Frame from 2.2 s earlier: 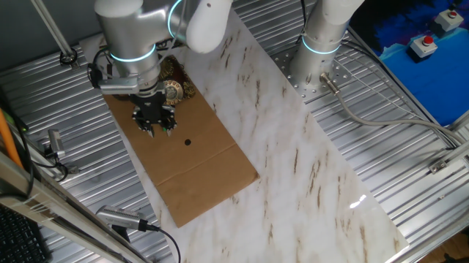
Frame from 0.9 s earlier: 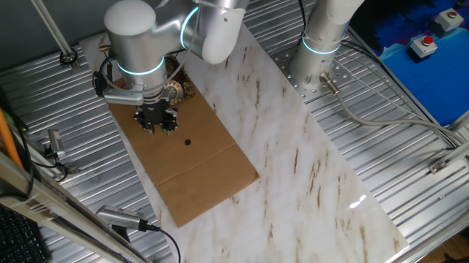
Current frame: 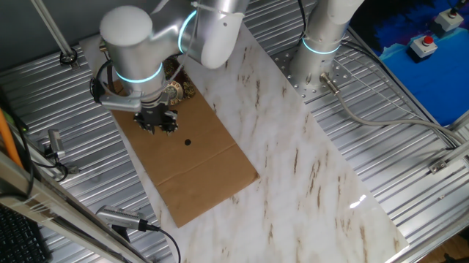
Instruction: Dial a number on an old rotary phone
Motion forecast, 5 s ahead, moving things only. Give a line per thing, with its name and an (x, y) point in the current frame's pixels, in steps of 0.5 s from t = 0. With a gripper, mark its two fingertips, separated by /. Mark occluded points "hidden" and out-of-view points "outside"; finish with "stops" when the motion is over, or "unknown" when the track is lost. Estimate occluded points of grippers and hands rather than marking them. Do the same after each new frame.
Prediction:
gripper: (167, 134)/(155, 133) (168, 133)/(155, 131) (167, 133)/(155, 131) (167, 133)/(155, 131) (167, 133)/(155, 131) (167, 132)/(155, 130) (166, 119)/(153, 117) (164, 114)/(152, 112) (162, 107)/(150, 105) stops

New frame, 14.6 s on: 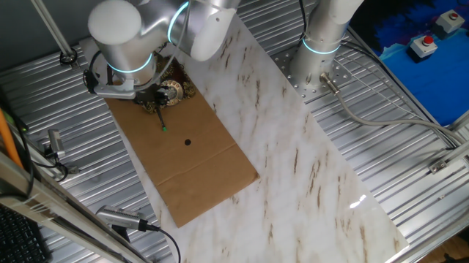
gripper: (159, 107)/(147, 106) (162, 106)/(149, 106) (162, 106)/(150, 105) (163, 105)/(151, 104) (164, 106)/(152, 106) (162, 108)/(149, 108) (162, 113)/(150, 114) (164, 115)/(153, 115) (165, 116)/(153, 116) (162, 117)/(156, 117) (160, 118)/(157, 118)

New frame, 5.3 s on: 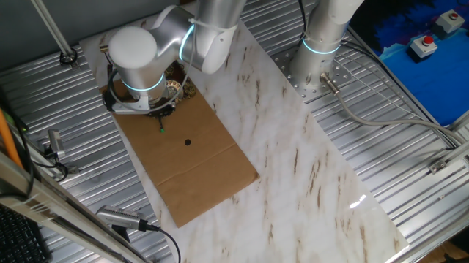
gripper: (162, 117)/(156, 117) (162, 117)/(156, 118) (163, 118)/(157, 118) (163, 117)/(157, 118) (160, 118)/(158, 118) (156, 118)/(153, 118) (154, 118)/(152, 118) (158, 112)/(156, 112) (162, 110)/(160, 110) stops

